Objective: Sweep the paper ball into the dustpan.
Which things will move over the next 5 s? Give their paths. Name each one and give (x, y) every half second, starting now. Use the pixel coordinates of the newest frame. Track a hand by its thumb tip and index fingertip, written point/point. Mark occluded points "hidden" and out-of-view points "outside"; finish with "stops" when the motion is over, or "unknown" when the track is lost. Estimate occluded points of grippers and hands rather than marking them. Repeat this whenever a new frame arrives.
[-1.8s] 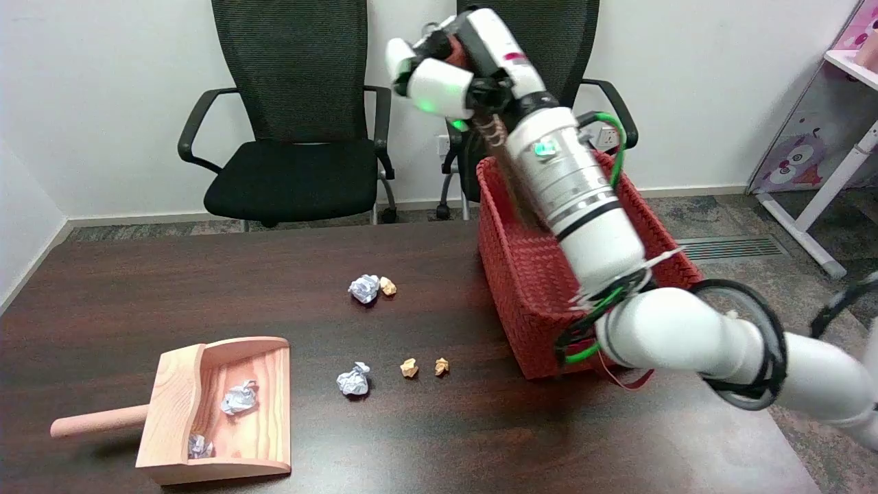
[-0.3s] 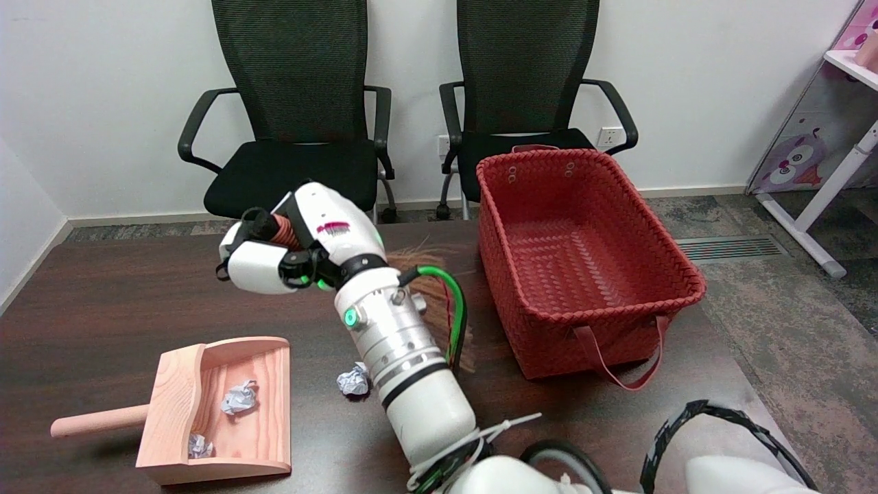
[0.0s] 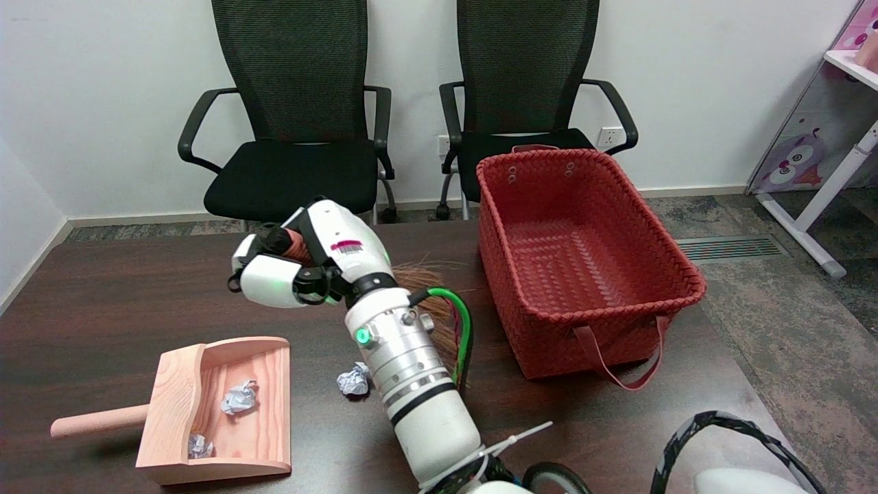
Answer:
brown straw hand broom: (391, 309) (402, 322) (405, 327) (413, 326) (409, 327) (399, 331) (382, 332) (339, 323) (310, 313) (347, 309) (381, 328)
gray crumpled paper ball: (354, 380) (354, 380) (354, 380) (354, 380) (354, 380) (354, 380) (343, 386) (291, 415) (249, 438) stops
small tan paper ball: hidden hidden hidden hidden hidden hidden (381, 375) (338, 389) (303, 401) stops
white five-fingered robot hand: (243, 248)/(265, 242) (272, 263)/(292, 259) (277, 274)/(298, 266) (299, 265)/(319, 262) (310, 262)/(330, 262) (314, 263)/(334, 263) (323, 258)/(340, 260) (352, 221)/(352, 238) (376, 190)/(365, 220) (371, 193)/(370, 227) (343, 220)/(349, 246)

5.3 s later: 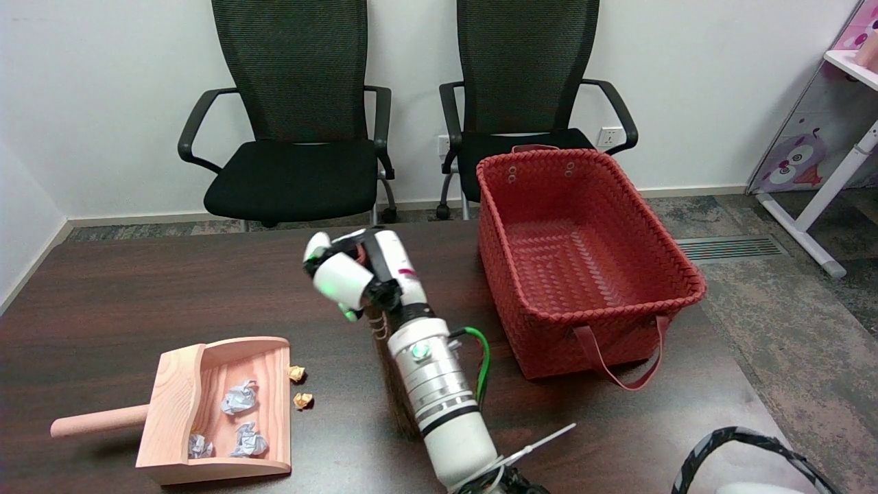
brown straw hand broom: (387, 343) (359, 355) (332, 366) (298, 371) (255, 364) (220, 364) (229, 337) (250, 304) (280, 266) (323, 225) (362, 206)
gray crumpled paper ball: (248, 440) (248, 440) (248, 440) (248, 440) (248, 440) hidden hidden (229, 443) stops
gray crumpled paper ball: (239, 398) (239, 398) (239, 398) (239, 398) (239, 398) (215, 416) stops
small tan paper ball: (303, 401) hidden hidden hidden hidden hidden hidden (232, 425) stops
small tan paper ball: (296, 373) hidden hidden hidden hidden hidden hidden (211, 397) stops
white five-fingered robot hand: (316, 243)/(329, 258) (264, 274)/(282, 282) (213, 305)/(234, 307) (179, 315)/(201, 315) (169, 294)/(190, 299) (170, 242)/(189, 283) (180, 202)/(204, 250) (191, 167)/(223, 213) (191, 142)/(233, 184) (215, 134)/(254, 168) (264, 129)/(295, 158)

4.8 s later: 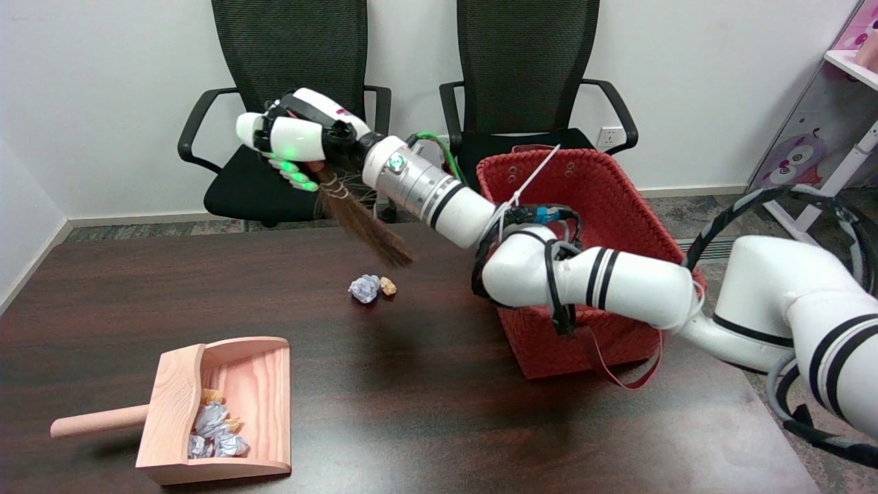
brown straw hand broom: (350, 203) (380, 209) (387, 231) (387, 253) (364, 278) (339, 304) (331, 299) (331, 280) (335, 268) (344, 268) (354, 268)
red woven basket: (584, 261) (584, 261) (582, 260) (578, 259) (567, 264) (566, 277) stops
gray crumpled paper ball: (364, 288) (364, 288) (364, 288) (364, 288) (345, 309) (312, 363) (306, 375) stops
small tan paper ball: (387, 285) (387, 285) (387, 285) (387, 286) (367, 310) (320, 394) (309, 412) stops
white five-fingered robot hand: (244, 126)/(277, 156) (293, 133)/(321, 160) (303, 160)/(334, 185) (305, 187)/(338, 210) (296, 195)/(325, 217) (286, 191)/(319, 214) (277, 180)/(315, 203) (263, 156)/(303, 183) (250, 149)/(288, 174) (241, 167)/(272, 185) (232, 185)/(255, 195)

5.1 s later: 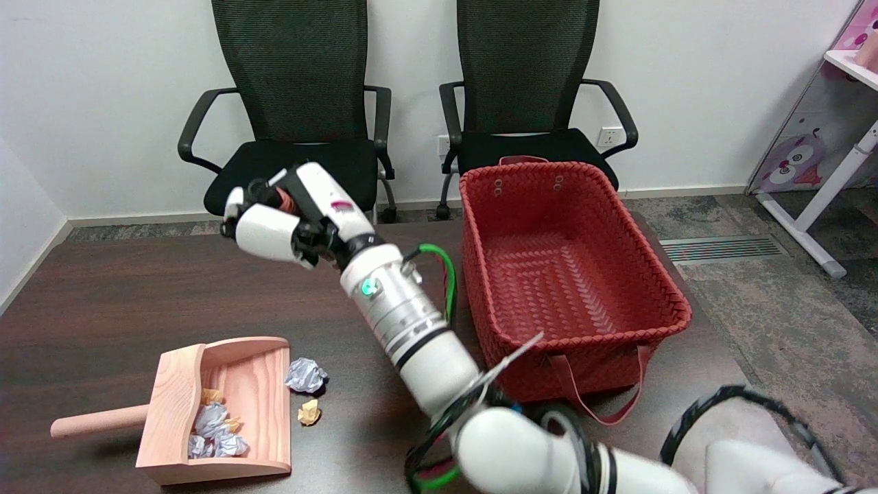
brown straw hand broom: (357, 281) (366, 331) (343, 364) (315, 366) (298, 375) (275, 381) (250, 386) (225, 390) (209, 365) (239, 324) (319, 285)
gray crumpled paper ball: (306, 375) (306, 375) (306, 375) hidden hidden hidden hidden (226, 388) (225, 386) hidden (224, 387)
small tan paper ball: (309, 412) (309, 412) (309, 412) hidden hidden hidden hidden (250, 438) stops
white five-fingered robot hand: (235, 196)/(255, 202) (223, 265)/(246, 262) (184, 305)/(209, 299) (148, 323)/(175, 315) (148, 320)/(173, 317) (158, 302)/(178, 310) (170, 279)/(185, 301) (181, 257)/(192, 293) (200, 215)/(211, 258) (226, 178)/(238, 224) (288, 148)/(301, 194)

